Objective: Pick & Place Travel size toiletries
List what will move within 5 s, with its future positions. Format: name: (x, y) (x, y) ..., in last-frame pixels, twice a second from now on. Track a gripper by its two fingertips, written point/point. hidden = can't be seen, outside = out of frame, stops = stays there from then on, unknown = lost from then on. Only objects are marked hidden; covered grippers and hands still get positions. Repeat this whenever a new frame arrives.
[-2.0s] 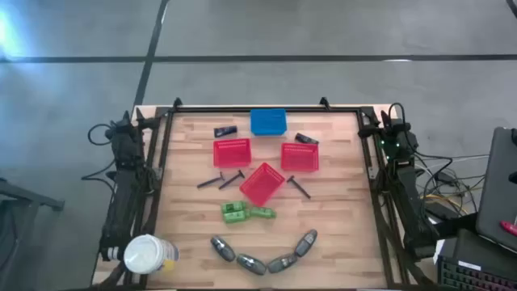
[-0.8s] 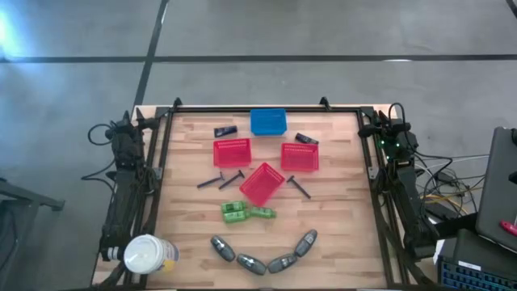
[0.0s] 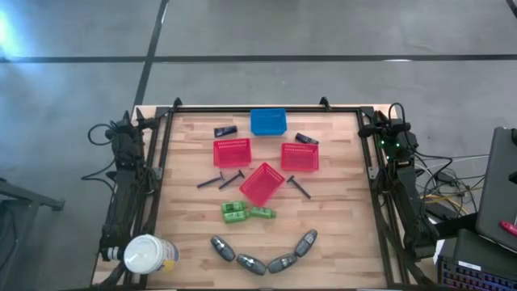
gray deodorant bottle: (306, 242) (306, 242) (306, 242) (306, 242) (306, 242) (306, 242) (306, 242) (306, 242) (306, 242) (305, 242) (302, 206)
robot's right gripper: (375, 112)/(378, 112) (375, 111)/(375, 113) (377, 102)/(374, 103) (328, 134)/(327, 136) (319, 163)/(323, 160) (327, 205)/(325, 192) (332, 232)/(322, 217) (320, 254)/(307, 238) (314, 250)/(304, 235) (310, 246)/(303, 235) (310, 238)/(306, 228)

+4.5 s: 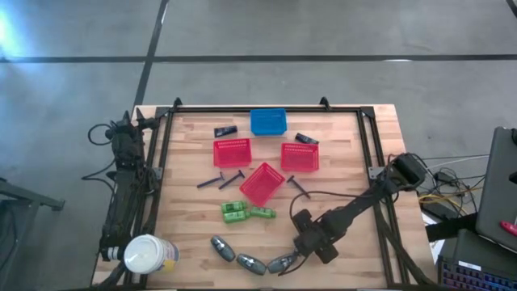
gray deodorant bottle: (305, 242) (302, 206) (298, 170) (297, 153) stops
robot's left gripper: (128, 112)/(138, 109) (128, 112)/(138, 109) (128, 112)/(138, 109) (128, 112)/(138, 109) (128, 112)/(138, 109) (143, 106)/(144, 102) (170, 98)/(176, 100) (208, 130)/(213, 132) (204, 165)/(209, 172) (206, 179)/(208, 189) (208, 180)/(210, 190)
robot's right gripper: (310, 246)/(303, 235) (310, 238)/(306, 228) (303, 180)/(306, 171) (304, 164)/(306, 156) (300, 164)/(303, 152) (301, 160)/(304, 145) stops

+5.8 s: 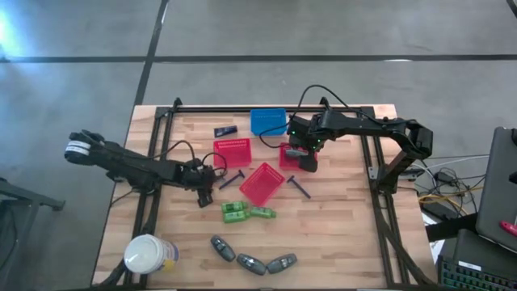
dark disposable razor: (212, 181) (214, 185) (224, 163) (227, 148) (230, 152) (233, 156) stops
robot's left gripper: (209, 183)/(212, 191) (211, 187)/(212, 188) (220, 164)/(221, 165) (222, 147)/(223, 148) (228, 149)/(229, 151) (223, 145)/(227, 152) (222, 172)/(228, 179) (227, 184)/(236, 191) (229, 186)/(238, 193) (232, 187)/(236, 191) (228, 186)/(229, 187)

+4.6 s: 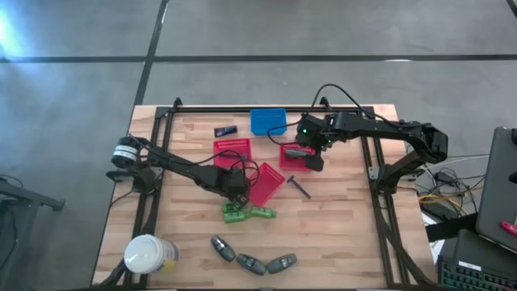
small dark tube: hidden hidden hidden (306, 139) (306, 139) (306, 139) (306, 139) (308, 139) (311, 138) (296, 118) (270, 117)
robot's left gripper: (234, 188)/(236, 190) (226, 185)/(227, 186) (219, 156)/(220, 157) (225, 147)/(225, 149) (226, 144)/(227, 151) (229, 129)/(233, 139) (228, 126)/(232, 136) (227, 129)/(231, 139) (226, 130)/(229, 140) (211, 121)/(216, 131) (207, 121)/(212, 130)
robot's right gripper: (306, 160)/(310, 143) (306, 158)/(309, 143) (306, 159)/(309, 143) (310, 147)/(318, 132) (304, 140)/(311, 128) (298, 138)/(304, 126) (299, 141)/(302, 127) (298, 143)/(302, 132) (301, 138)/(304, 133) (284, 112)/(286, 108) (261, 112)/(262, 107)

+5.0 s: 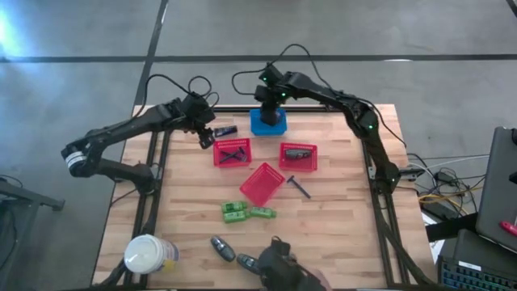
small dark tube: (225, 131) (225, 131) (225, 131) (225, 131) (225, 131) (225, 130) (236, 129) (253, 126) (268, 124) stops
robot's left gripper: (207, 121)/(212, 130) (210, 122)/(214, 132) (223, 116)/(224, 126) (232, 118)/(233, 127) (231, 124)/(231, 132) (231, 127)/(231, 133) (240, 109)/(241, 110) (270, 110)/(271, 112) (268, 110)/(270, 118) (242, 144)/(242, 154) (221, 200)/(215, 210)
robot's right gripper: (261, 112)/(262, 107) (261, 114)/(264, 103) (275, 117)/(279, 101) (287, 122)/(294, 107) (295, 132)/(302, 118) (295, 129)/(302, 116) (302, 123)/(311, 109) (314, 121)/(325, 109) (321, 128)/(333, 115) (316, 133)/(324, 119) (309, 161)/(315, 146)

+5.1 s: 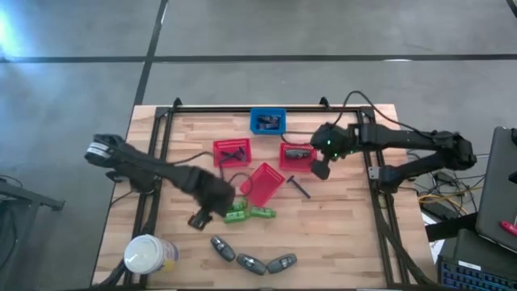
gray deodorant bottle: (223, 248) (223, 248) (223, 248) (224, 248) (225, 238) (238, 202) (258, 172) (263, 178) (265, 185) stops
robot's left gripper: (219, 209)/(213, 220) (223, 236)/(214, 248) (227, 240)/(216, 256) (234, 246)/(223, 260) (229, 243)/(224, 254) (241, 190)/(245, 200) (264, 165)/(270, 172) (263, 170)/(270, 177) (262, 167)/(269, 175) (248, 163)/(255, 173) (233, 155)/(241, 166)
robot's right gripper: (308, 165)/(315, 150) (306, 180)/(316, 165) (304, 182)/(315, 168) (306, 182)/(317, 168) (307, 182)/(318, 168) (308, 182)/(319, 168) (315, 179)/(327, 165) (316, 177)/(329, 163) (315, 180)/(327, 166) (304, 194)/(315, 180) (298, 199)/(312, 188)

